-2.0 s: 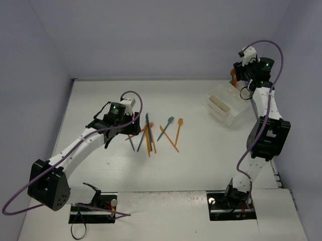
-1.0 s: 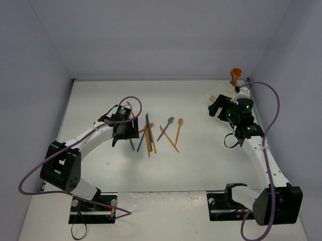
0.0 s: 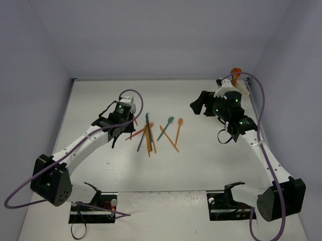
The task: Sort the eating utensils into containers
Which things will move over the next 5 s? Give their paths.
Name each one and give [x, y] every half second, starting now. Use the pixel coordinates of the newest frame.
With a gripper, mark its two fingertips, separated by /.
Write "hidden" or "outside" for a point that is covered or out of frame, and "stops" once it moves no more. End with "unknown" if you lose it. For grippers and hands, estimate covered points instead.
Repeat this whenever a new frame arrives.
teal plastic fork: [132, 119] [156, 114] [158, 114] [161, 115] [225, 92] [256, 84] [255, 86] [254, 88] [252, 92] stops
robot's left gripper: [132, 127]/[134, 127] [153, 121]/[154, 122] [155, 122]/[156, 123] [151, 119]/[160, 126] [139, 121]/[152, 127] [135, 128]/[149, 132] [134, 129]/[148, 133] [134, 130]/[148, 134] [133, 132]/[147, 136] [143, 130]/[156, 133] [155, 133]/[167, 137]
robot's right gripper: [190, 105]/[204, 104] [162, 99]/[174, 96] [160, 103]/[166, 102] [168, 102]/[169, 102] [234, 82]/[236, 83] [276, 81]/[278, 82] [274, 83]/[275, 84] [260, 85]/[261, 86] [252, 86]/[260, 93] [257, 78]/[273, 89] [237, 94]/[253, 103]

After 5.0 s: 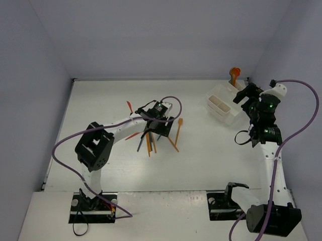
teal plastic fork: [166, 129] [166, 128] [167, 116] [168, 112] [169, 113] [169, 113] [195, 100] [243, 84] [250, 83] [253, 81] [252, 83]
robot's left gripper: [155, 131]/[167, 135] [158, 137]/[162, 139] [159, 135]/[160, 135] [162, 121]/[163, 122] [164, 122]/[165, 123] [165, 123]/[166, 124] [155, 119]/[168, 127] [145, 129]/[161, 136] [138, 132]/[155, 137] [137, 134]/[154, 138] [138, 135]/[155, 139]
robot's right gripper: [238, 93]/[254, 102] [229, 99]/[245, 107] [212, 103]/[228, 108] [180, 103]/[196, 103] [170, 99]/[183, 100] [174, 99]/[175, 99] [188, 90]/[190, 90] [256, 72]/[257, 73] [257, 73]/[259, 74] [262, 70]/[263, 71] [257, 75]/[259, 76]

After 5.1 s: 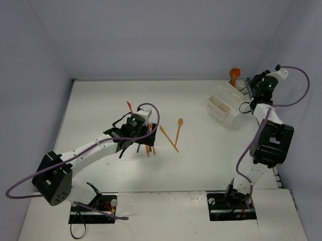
teal plastic fork: [252, 84] [250, 89] hidden [250, 90] [250, 90] [250, 90] [250, 90] [250, 90] hidden [250, 90] [250, 90]
orange plastic fork: [179, 132] [179, 132] [179, 132] [179, 132] [179, 132] [179, 132] [184, 116] [190, 99] [228, 89] [254, 79] [252, 77]
robot's left gripper: [138, 135]/[155, 139] [138, 135]/[155, 139] [138, 135]/[155, 138] [132, 130]/[149, 132] [128, 132]/[146, 134] [126, 135]/[144, 136] [125, 137]/[143, 138] stops
robot's right gripper: [256, 76]/[258, 77] [251, 78]/[259, 84] [257, 66]/[272, 73] [182, 105]/[196, 103] [174, 121]/[187, 122] [175, 121]/[185, 123] [177, 121]/[181, 121] [176, 100]/[180, 101] [237, 66]/[241, 68] [263, 65]/[267, 67] [258, 66]/[261, 68]

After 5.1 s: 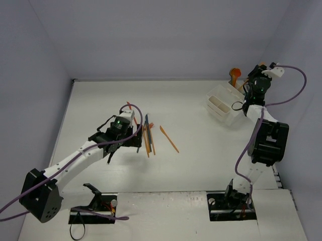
orange plastic fork: [252, 77] [255, 75] [253, 78] [251, 83] [251, 91] [251, 92] [251, 92] [251, 92] hidden hidden hidden
red-orange plastic fork: [139, 132] [139, 132] [139, 132] [139, 132] [139, 132] [139, 132] [139, 132] [139, 131] [136, 128] [132, 126] [127, 119]
robot's left gripper: [124, 138]/[141, 140] [125, 138]/[142, 140] [125, 138]/[142, 140] [125, 138]/[143, 140] [125, 137]/[143, 138] [129, 132]/[146, 133] [138, 130]/[146, 132] [134, 133]/[138, 135] [135, 133]/[137, 134] [133, 132]/[135, 132] [123, 123]/[125, 124]
robot's right gripper: [258, 65]/[262, 68] [262, 64]/[266, 67] [259, 69]/[262, 72] [255, 73]/[258, 76] [256, 64]/[268, 71] [256, 70]/[271, 79] [224, 103]/[238, 110] [220, 105]/[234, 111] [217, 107]/[231, 113] stops

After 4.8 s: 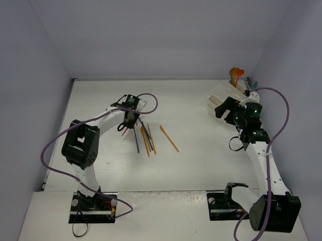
red-orange plastic fork: [131, 125] [124, 114] [142, 108] [153, 111] [162, 116] [168, 115] [206, 94] [230, 84] [239, 84] [248, 84] [252, 85]
robot's left gripper: [128, 127]/[130, 127] [120, 118]/[121, 118] [139, 112]/[140, 113] [160, 119]/[161, 121] [162, 120]/[163, 122] [161, 121]/[162, 122] [142, 115]/[155, 123] [116, 127]/[133, 130] [112, 131]/[130, 134] stops
robot's right gripper: [215, 109]/[230, 114] [214, 109]/[229, 114] [199, 108]/[213, 106] [179, 103]/[192, 97] [173, 105]/[181, 102] [175, 104]/[177, 104] [208, 88]/[210, 88] [263, 73]/[265, 74] [267, 71]/[268, 71] [262, 76]/[264, 76] [257, 80]/[258, 80]

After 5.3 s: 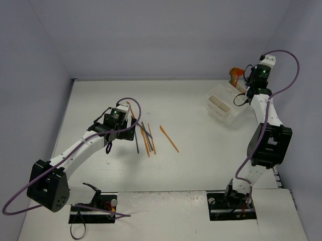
red-orange plastic fork: [252, 85] hidden [251, 92] stops
orange plastic knife: [169, 139] [169, 139] [169, 139] [169, 139] [168, 138] [176, 119] [200, 83] [215, 75] [212, 88] [213, 93] [213, 94]
robot's left gripper: [112, 131]/[131, 134] [114, 131]/[132, 134] [115, 131]/[133, 133] [110, 129]/[129, 131] [106, 131]/[126, 132] [105, 132]/[125, 134] [105, 131]/[124, 133] [106, 133]/[125, 134] [106, 134]/[125, 136] [106, 134]/[125, 136] [111, 134]/[129, 131]
robot's right gripper: [254, 80]/[257, 81] [244, 74]/[256, 77] [181, 108]/[191, 105] [166, 136]/[173, 133] [164, 137]/[166, 136] [167, 119]/[168, 118] [205, 73]/[207, 72] [214, 73]/[215, 72] [211, 86]/[212, 85] [210, 92]/[214, 91] [205, 82]/[217, 80]

